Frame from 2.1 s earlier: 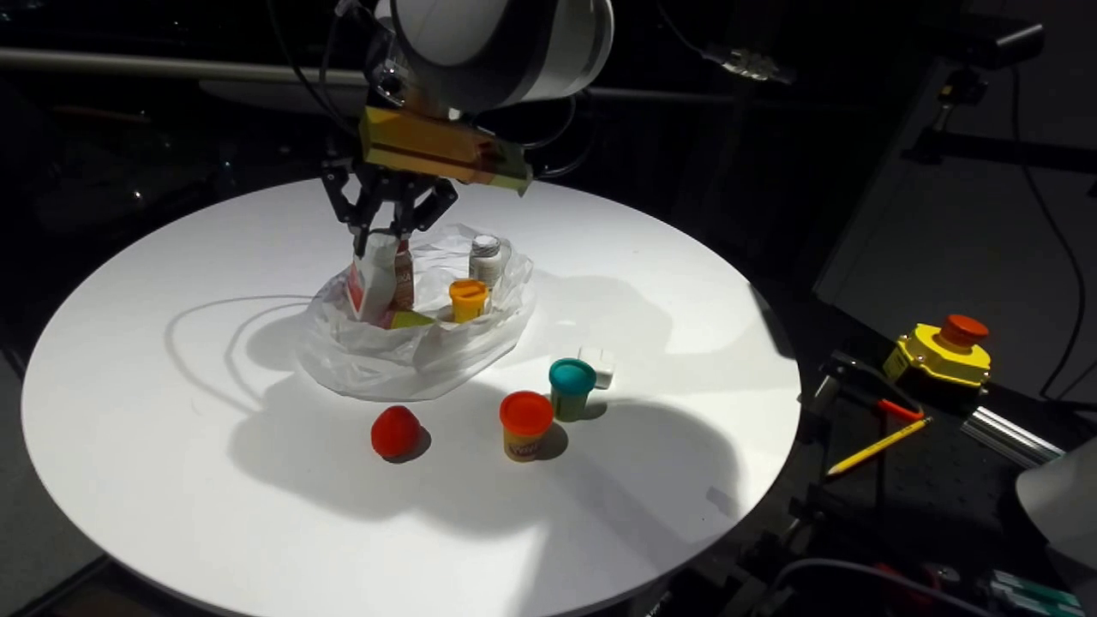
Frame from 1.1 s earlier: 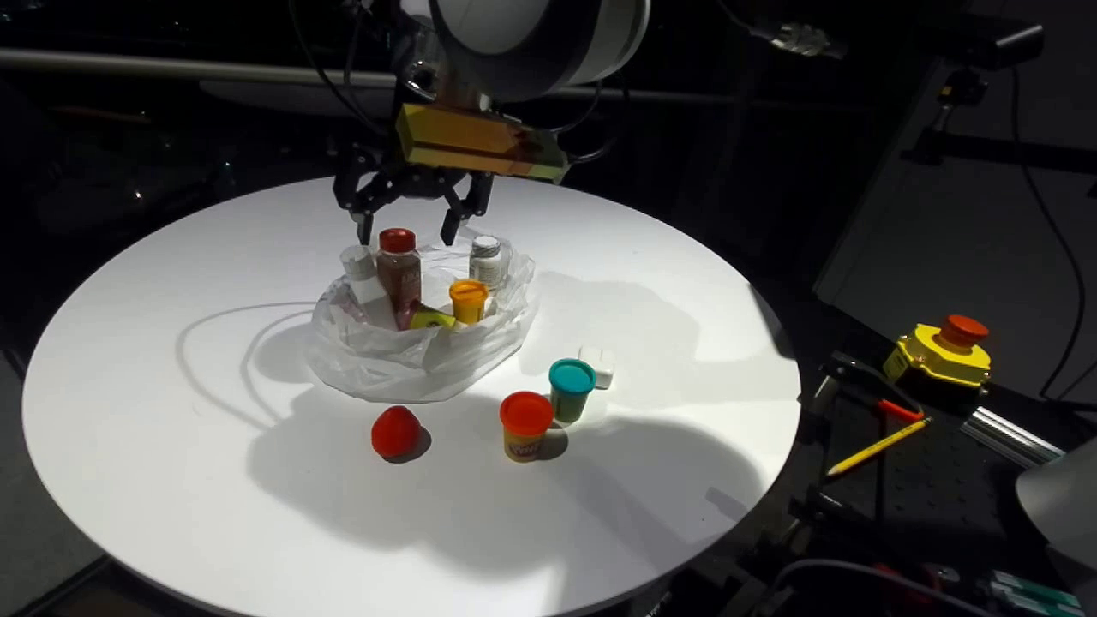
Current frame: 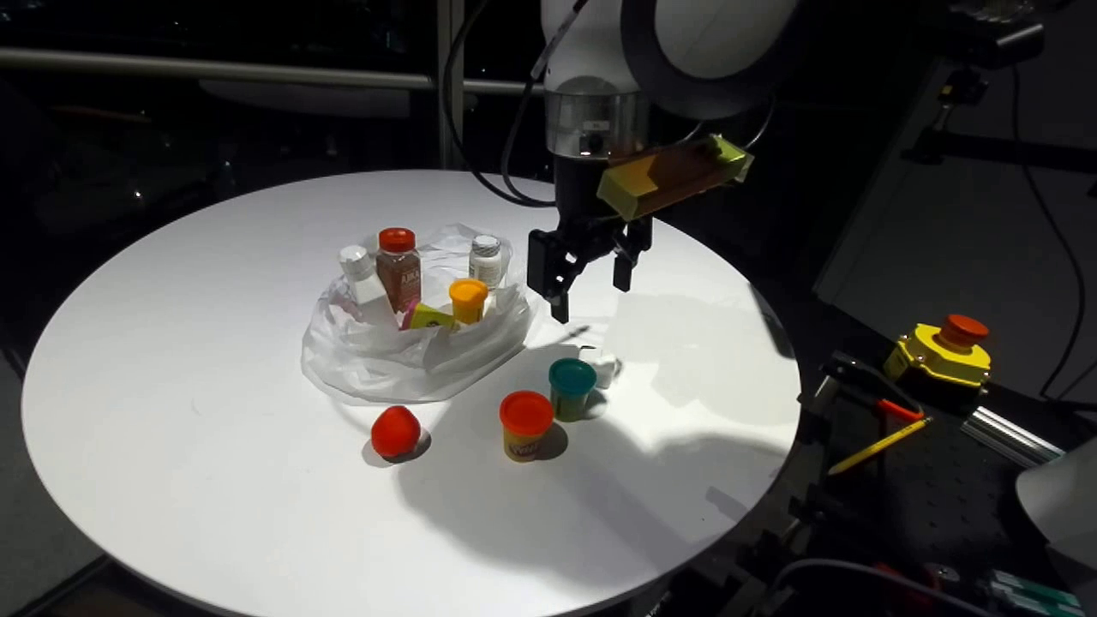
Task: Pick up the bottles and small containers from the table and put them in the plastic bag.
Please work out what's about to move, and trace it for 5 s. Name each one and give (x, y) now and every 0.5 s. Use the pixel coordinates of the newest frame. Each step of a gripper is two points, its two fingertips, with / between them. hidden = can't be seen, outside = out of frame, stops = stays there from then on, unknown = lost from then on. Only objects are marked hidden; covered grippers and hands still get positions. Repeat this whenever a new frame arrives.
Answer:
small white box: (595, 367) (595, 367) (595, 367) (595, 367) (595, 367) (595, 367) (595, 367) (576, 353) (521, 310) (466, 268) (441, 273)
gripper: (618, 288)/(563, 318) (621, 307)/(571, 337) (648, 312)/(611, 350) (656, 316)/(638, 360) (641, 333)/(631, 377) (624, 343)/(613, 386) (609, 350)/(597, 389) (593, 349)/(584, 371) (571, 316)/(556, 335) (480, 262)/(451, 272) (429, 238)/(396, 240)

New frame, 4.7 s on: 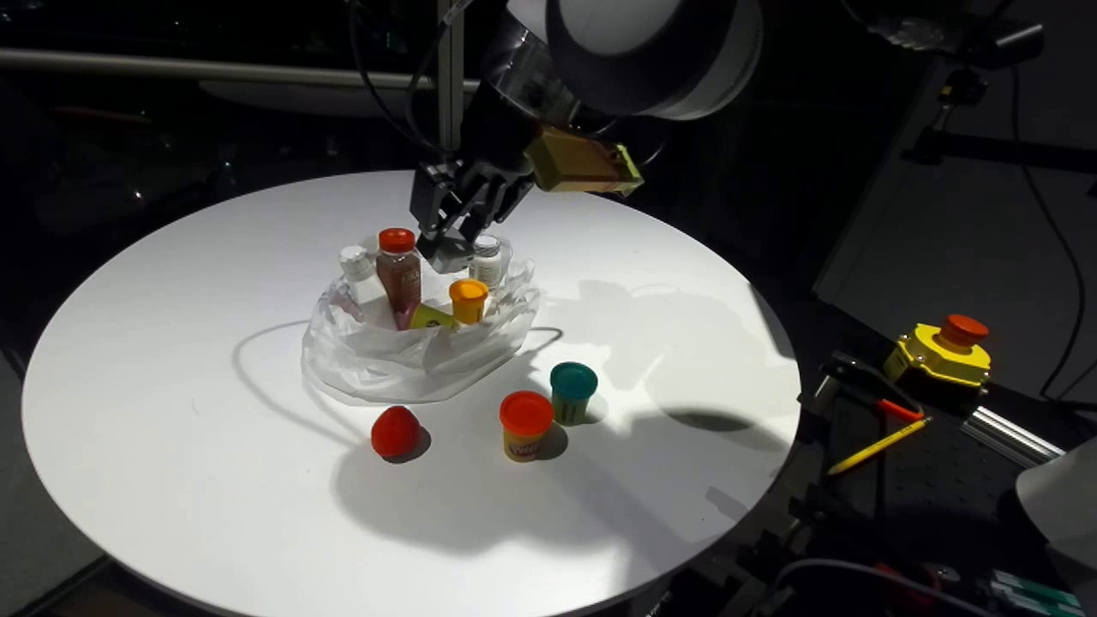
white bottle with red label: (368, 290) (346, 309) (325, 326) stops
small white box: (447, 254) (437, 283) (428, 308) stops
play-dough tub with teal lid: (573, 392) (573, 392) (573, 392) (573, 392) (573, 392) (573, 392) (573, 392) (573, 392) (573, 390) (579, 374) (539, 326)
gripper: (456, 247)/(425, 253) (425, 240)/(386, 242) (433, 219)/(370, 216) (548, 207)/(488, 212) (627, 264)/(569, 297) (639, 312)/(586, 346) (646, 353)/(615, 394) (615, 387)/(592, 437) (590, 382)/(565, 430) (582, 377)/(566, 405) (553, 328)/(531, 349)

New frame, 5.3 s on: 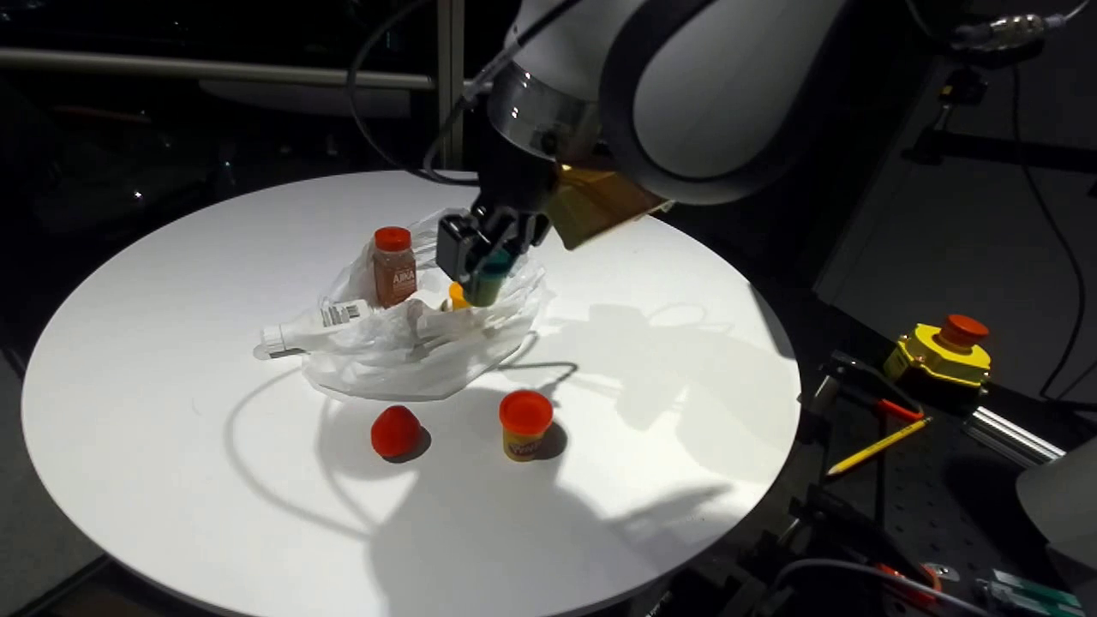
play-dough tub with teal lid: (488, 278) (454, 233) (449, 264) (437, 276) stops
gripper: (496, 277)/(466, 291) (457, 226)/(423, 230) (468, 245)/(429, 245) (458, 211)/(395, 203) (544, 220)/(481, 224) (587, 302)/(522, 334) (590, 349)/(533, 393) (573, 373)/(524, 419) (567, 396)/(521, 445) (544, 401)/(501, 443) (539, 407)/(515, 430)

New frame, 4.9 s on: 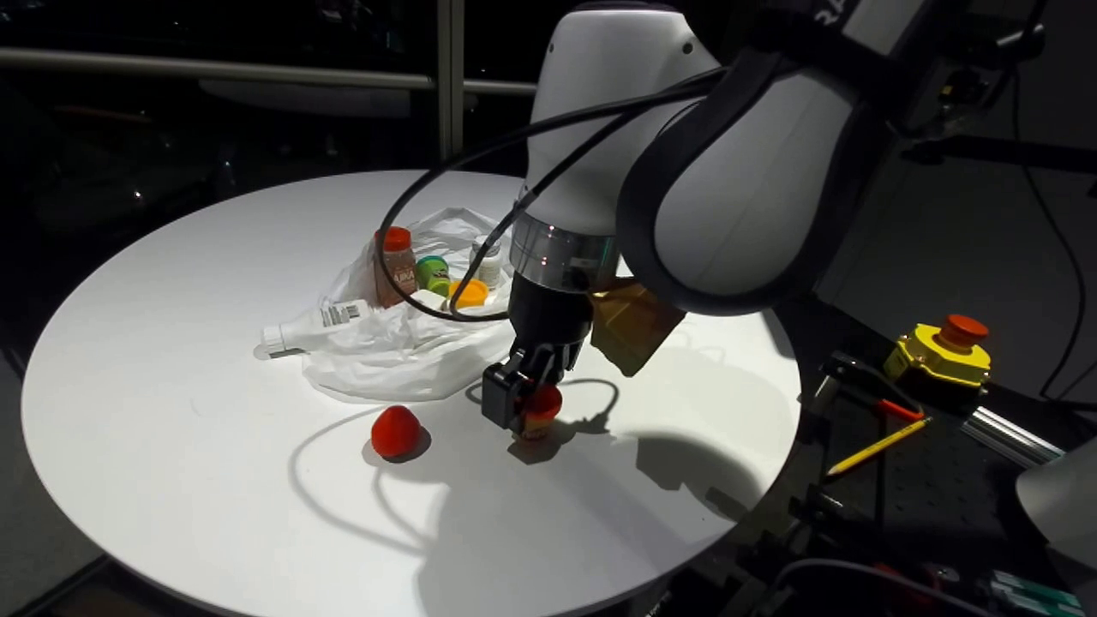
play-dough tub with red lid: (537, 410) (504, 368) (439, 260) (431, 246) (407, 283) (391, 308) (391, 308) (391, 308) (391, 308) hidden hidden
gripper: (536, 408)/(512, 432) (503, 373)/(473, 393) (440, 251)/(404, 257) (441, 242)/(408, 244) (453, 216)/(388, 215) (510, 244)/(442, 256) (559, 327)/(491, 363) (562, 327)/(496, 364) (529, 332)/(457, 377) (471, 365)/(383, 420) (458, 378)/(372, 427)

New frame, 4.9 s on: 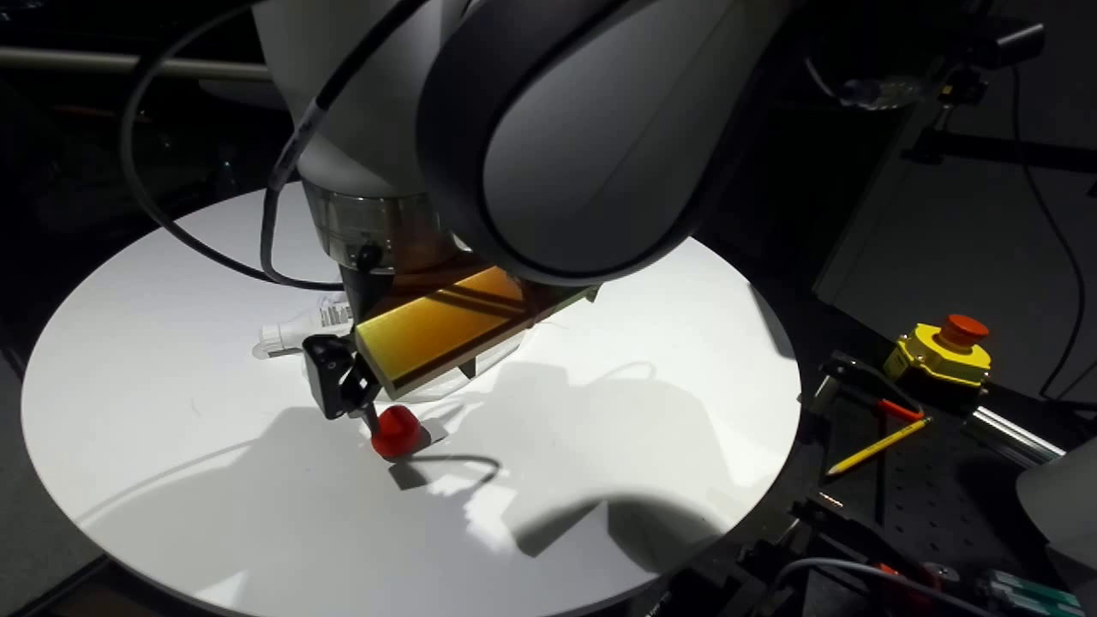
red toy strawberry: (396, 432) (399, 429) (402, 427) (397, 410) (374, 317) (393, 212) (428, 237) (433, 277) stops
gripper: (462, 372)/(376, 421) (448, 400)/(364, 451) (436, 421)/(382, 454) (428, 417)/(387, 441) (389, 303)/(340, 321) (419, 215)/(378, 223) (448, 241)/(414, 249) (443, 230)/(375, 250) (412, 258)/(335, 304) (392, 283)/(337, 346) (371, 306)/(344, 378)

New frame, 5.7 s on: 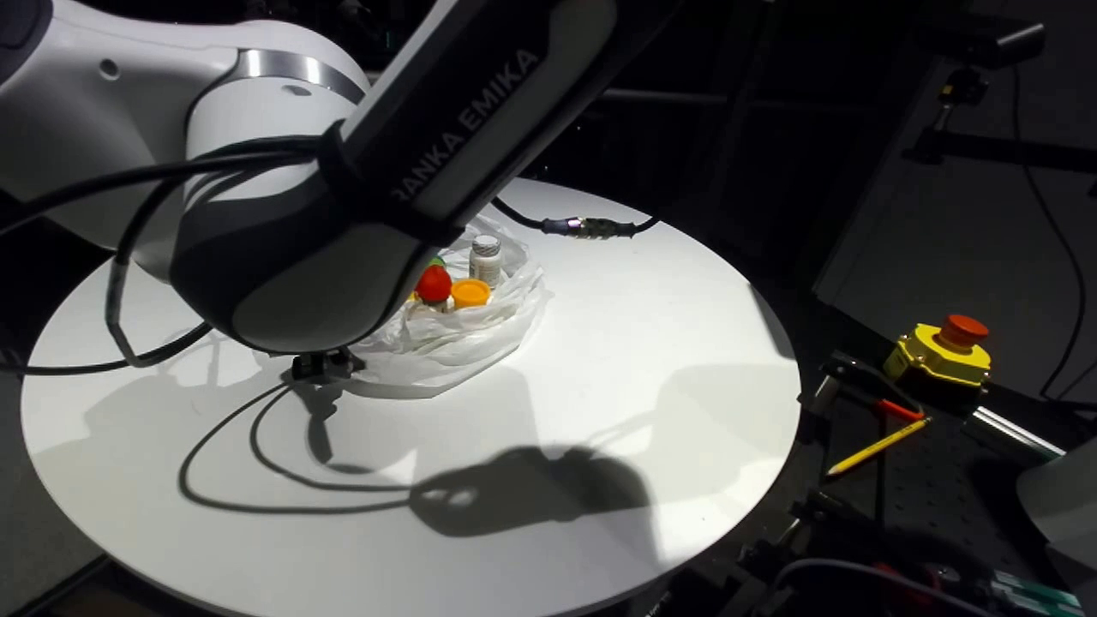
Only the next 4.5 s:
gripper: (350, 319)/(354, 365) (361, 337)/(362, 346) (303, 332)/(303, 341) (316, 307)/(314, 318) (377, 291)/(365, 331) (379, 286)/(363, 343) (370, 288)/(353, 358) (379, 304)/(367, 351) (379, 336)/(377, 345) (397, 349)/(395, 356)

